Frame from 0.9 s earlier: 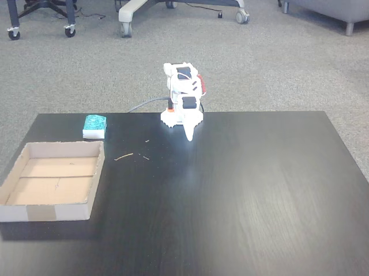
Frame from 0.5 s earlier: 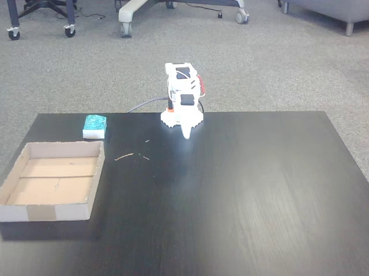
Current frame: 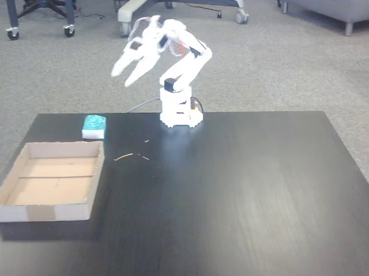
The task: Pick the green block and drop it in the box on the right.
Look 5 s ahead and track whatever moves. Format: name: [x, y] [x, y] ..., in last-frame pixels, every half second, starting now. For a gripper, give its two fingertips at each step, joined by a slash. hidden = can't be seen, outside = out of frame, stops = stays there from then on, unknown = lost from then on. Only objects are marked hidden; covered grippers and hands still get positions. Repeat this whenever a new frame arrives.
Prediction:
green and white tissue pack: [95, 126] [95, 126] [95, 126] [82, 117] [66, 105] [54, 126] [46, 169] [44, 178] stops
white robot gripper: [112, 75]/[126, 86] [95, 100]/[121, 103] [77, 124]/[115, 121] [64, 118]/[98, 117] [52, 103]/[79, 107] [88, 105]/[104, 110] [156, 117]/[160, 122] [187, 135]/[187, 134] [192, 139]/[191, 137] stops

